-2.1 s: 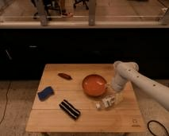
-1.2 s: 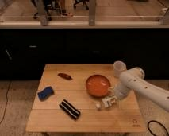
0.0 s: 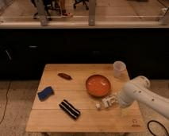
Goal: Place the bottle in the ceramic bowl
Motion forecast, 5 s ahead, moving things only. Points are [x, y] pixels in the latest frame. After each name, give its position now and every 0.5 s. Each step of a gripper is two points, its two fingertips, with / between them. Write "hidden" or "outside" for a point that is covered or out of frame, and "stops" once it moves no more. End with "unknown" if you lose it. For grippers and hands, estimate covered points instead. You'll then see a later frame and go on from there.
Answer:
robot's right gripper: [121, 113]/[112, 95] [119, 105]/[111, 88] [119, 105]/[112, 89] [119, 105]/[112, 89] [119, 105]/[112, 89] [119, 104]/[112, 89] [118, 103]/[111, 88] [120, 107]/[113, 91] [117, 104]/[113, 96] [116, 100]/[115, 99] [117, 100]/[117, 99]

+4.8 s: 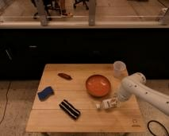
clear plastic bottle: [109, 103] [110, 103] [112, 101] [114, 100] [115, 98] [114, 98] [113, 97] [112, 94] [110, 92] [106, 88] [103, 84]
robot's right gripper: [117, 100]/[116, 99] [118, 99]/[117, 98] [119, 97]/[119, 96] [119, 96]/[119, 95] [119, 95]/[119, 93] [119, 94]/[118, 93] [117, 94]/[117, 92] [118, 91]/[117, 89] [116, 88]/[115, 87] [111, 84]/[110, 83] [107, 80]/[107, 79]

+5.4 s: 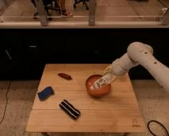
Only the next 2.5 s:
clear plastic bottle: [102, 82] [102, 81] [102, 82] [102, 84] [101, 85] [101, 86]
robot's right gripper: [106, 78]/[106, 76] [106, 77]/[105, 76] [105, 80]/[104, 77] [107, 86]/[101, 74] [108, 88]/[101, 73] [108, 89]/[101, 73]

